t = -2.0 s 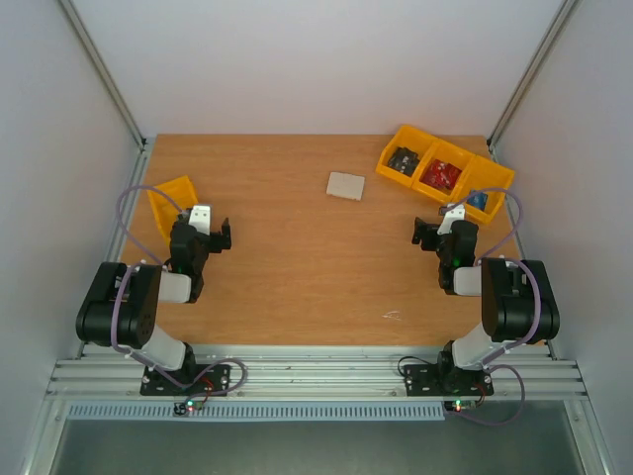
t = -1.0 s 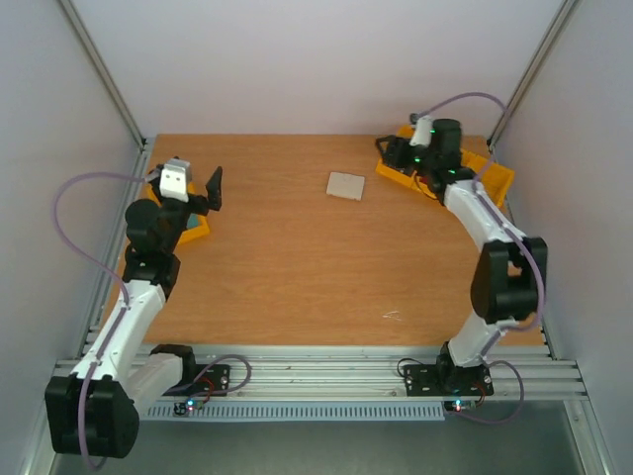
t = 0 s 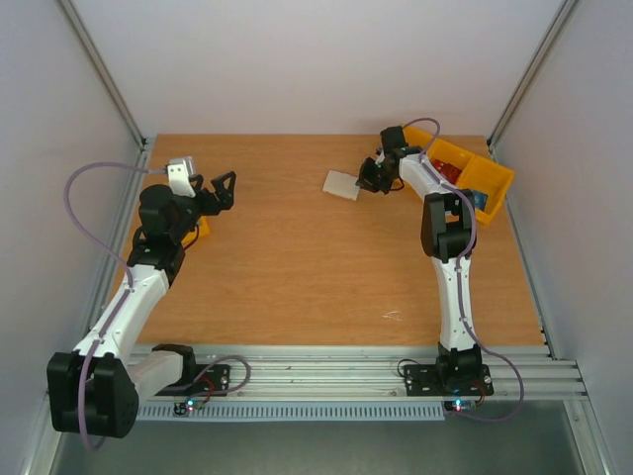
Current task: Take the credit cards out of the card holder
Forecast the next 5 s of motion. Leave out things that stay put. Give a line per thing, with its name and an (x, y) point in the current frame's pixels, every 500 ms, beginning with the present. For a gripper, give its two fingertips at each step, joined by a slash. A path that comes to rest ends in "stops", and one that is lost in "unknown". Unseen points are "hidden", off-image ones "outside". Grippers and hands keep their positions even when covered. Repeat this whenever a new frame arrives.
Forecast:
beige card holder: (341, 185) (338, 174) (332, 168) (319, 163) (308, 160) (297, 168) (292, 180) (294, 187) (296, 190) (296, 190) (290, 183)
robot's left gripper: (202, 175)/(234, 174) (221, 182)/(251, 192) (297, 165)/(312, 201) (315, 150)/(322, 164) (289, 144)/(292, 147) (292, 164)/(293, 167) (284, 177)/(285, 180) (282, 182)/(285, 193) (286, 192)/(287, 196) (293, 195)/(295, 203) (290, 190)/(292, 193)
robot's right gripper: (356, 184)/(357, 184) (346, 175)/(346, 175) (343, 158)/(343, 158) (332, 151)/(332, 151) (331, 123)/(353, 111) (312, 170)/(313, 132) (303, 183)/(300, 162) (310, 182)/(310, 179) (311, 181)/(310, 178) (303, 183)/(302, 180) (307, 173)/(313, 158)

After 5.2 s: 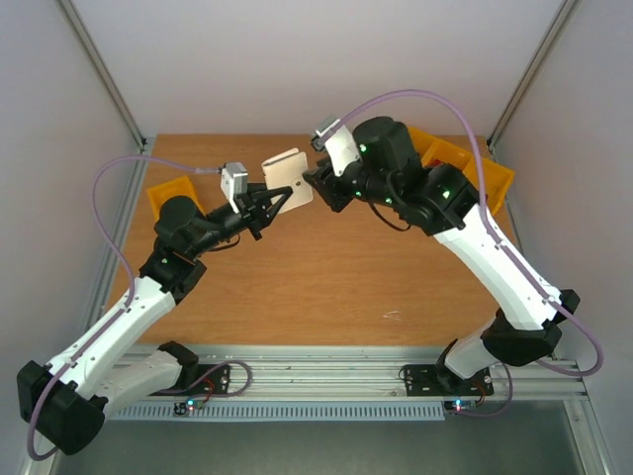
beige card holder: (288, 180) (285, 179) (283, 178) (282, 180) (283, 182) (288, 189) (291, 200) (291, 205) (292, 208) (294, 202) (307, 171)
robot's left gripper: (286, 185)/(289, 189) (283, 183)/(286, 186) (282, 183)/(285, 186) (279, 184)/(283, 187) (278, 182)/(281, 185) (284, 190)/(287, 193) (289, 205)/(290, 210) (290, 211)/(291, 216) (290, 212)/(291, 217) (286, 197)/(291, 220) (270, 176)/(290, 200)
robot's right gripper: (306, 178)/(314, 163) (287, 175)/(299, 159) (285, 181)/(298, 164) (286, 182)/(300, 166) (300, 178)/(300, 178) (322, 181)/(327, 175) (314, 206)/(319, 182) (323, 206)/(325, 183) (310, 217)/(309, 189) (300, 209)/(300, 207) (307, 177)/(309, 175)

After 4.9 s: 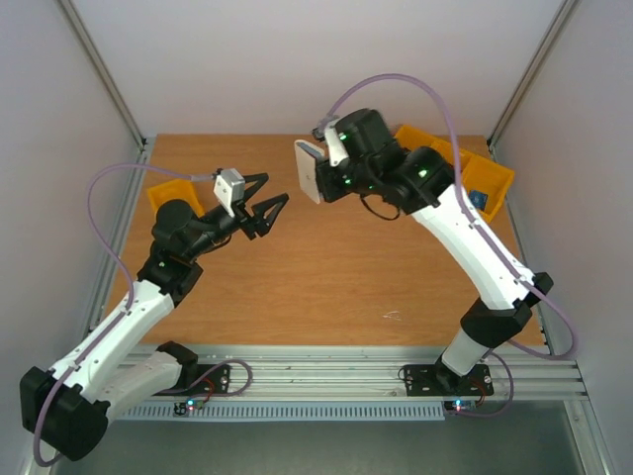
beige card holder: (312, 171) (285, 173) (281, 184) (277, 199) (280, 198) (307, 180) (305, 186) (278, 209) (278, 210) (278, 204) (278, 202)
red credit card: hidden (283, 172) (291, 184) (291, 202) (294, 201) hidden hidden (288, 215) (287, 216) (287, 210) (287, 207)
robot's left gripper: (267, 175)/(286, 196) (257, 170)/(287, 191) (249, 174)/(261, 184) (269, 203)/(269, 204) (270, 205)/(270, 205) (229, 168)/(249, 178) (274, 201)/(280, 215) (273, 210)/(276, 220) (277, 218)/(277, 218) (276, 210)/(276, 210) (276, 213)/(276, 213)
robot's right gripper: (314, 175)/(316, 173) (290, 176)/(292, 174) (297, 184)/(298, 182) (304, 206)/(304, 199) (304, 208)/(304, 207) (338, 172)/(340, 170) (300, 202)/(301, 199) (298, 220)/(298, 217) (299, 220)/(298, 217) (296, 209)/(296, 207) (297, 209)/(296, 192)

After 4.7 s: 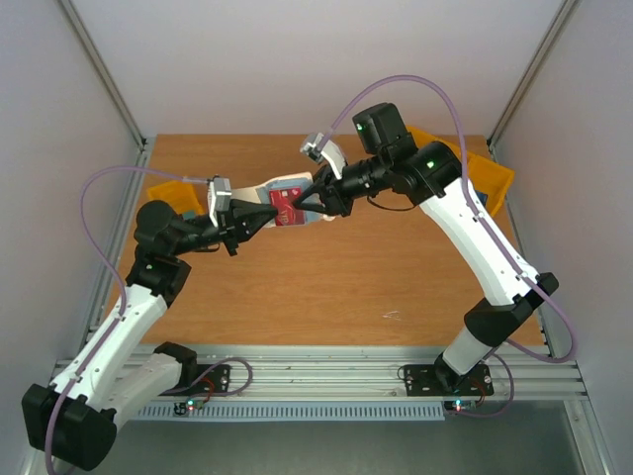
beige card holder: (278, 201) (279, 203) (278, 204) (278, 205) (279, 204) (288, 202) (325, 177) (310, 227) (302, 253) (305, 259) (308, 265)
red credit card: (287, 206) (287, 209) (287, 210) (287, 211) (288, 210) (286, 208) (271, 189) (266, 185) (268, 188) (271, 192) (274, 196)
robot's left gripper: (276, 211)/(276, 211) (275, 213)/(275, 213) (275, 213)/(275, 213) (275, 212)/(275, 212) (275, 220)/(275, 220) (274, 220)/(274, 220) (260, 201)/(260, 201) (256, 199)/(256, 199) (256, 201)/(256, 201) (258, 203)/(258, 203) (263, 209)/(263, 209)
robot's right gripper: (295, 206)/(295, 198) (304, 206)/(302, 187) (306, 202)/(305, 192) (305, 197)/(305, 196) (307, 197)/(307, 196) (315, 195)/(315, 195) (342, 177)/(342, 176) (327, 217)/(327, 217) (317, 249)/(325, 249) (326, 195)/(337, 173) (286, 208)/(284, 189)

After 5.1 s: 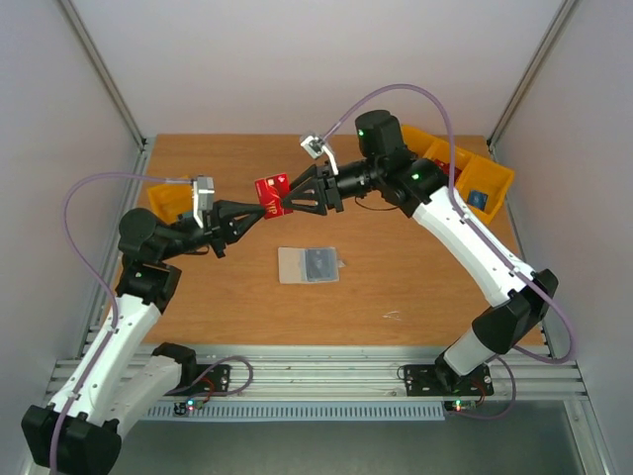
beige card holder: (309, 265) (309, 265) (309, 265) (309, 265) (309, 265) (309, 265) (309, 265) (309, 265) (307, 265) (299, 263) (294, 262)
red credit card: (274, 196) (337, 188) (400, 180) (442, 175) stops
robot's left gripper: (263, 210)/(263, 210) (248, 185)/(267, 206) (224, 215)/(253, 220) (220, 222)/(250, 224) (221, 225)/(251, 226) (221, 225)/(251, 226) (227, 226)/(256, 227) (255, 252)/(278, 249) (269, 264)/(288, 261) (278, 264)/(283, 263) (279, 263)/(279, 263)
robot's right gripper: (284, 208)/(282, 192) (329, 159)/(329, 159) (441, 145)/(441, 145) (444, 162)/(444, 162) (441, 164)/(441, 164) (453, 164)/(462, 165) (380, 142)/(392, 137) (322, 261)/(332, 258) (320, 267)/(329, 265) (301, 260)/(306, 259) (288, 262)/(290, 261)

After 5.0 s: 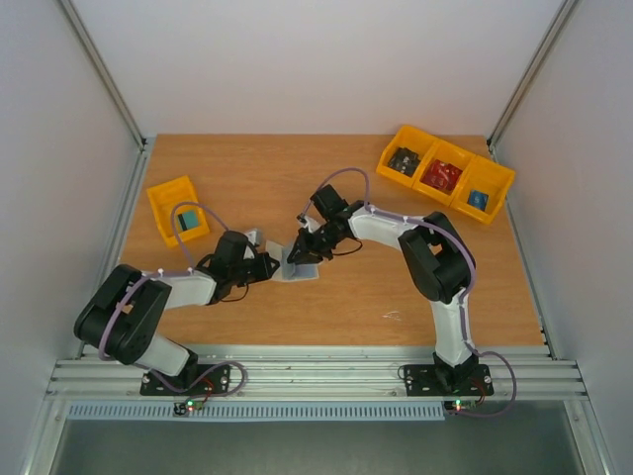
beige card holder: (294, 262) (293, 248) (294, 210) (287, 195) (279, 189) (273, 181) (273, 183) (270, 201) (267, 214) stops
robot's left gripper: (279, 263)/(279, 263) (285, 253)/(285, 254) (285, 211)/(286, 212) (277, 203)/(277, 204) (265, 201)/(266, 202) (261, 198)/(262, 199) (260, 190)/(260, 192) (264, 198)/(273, 220) (270, 211)/(274, 225) (267, 220)/(268, 223) (266, 221)/(266, 224)
robot's right gripper: (289, 262)/(290, 262) (294, 256)/(299, 253) (319, 220)/(324, 206) (316, 208)/(319, 194) (331, 194)/(336, 171) (303, 212)/(298, 177) (306, 206)/(305, 204) (297, 232)/(297, 230) (285, 242)/(285, 239) (292, 261)/(290, 233) (300, 220)/(305, 192)

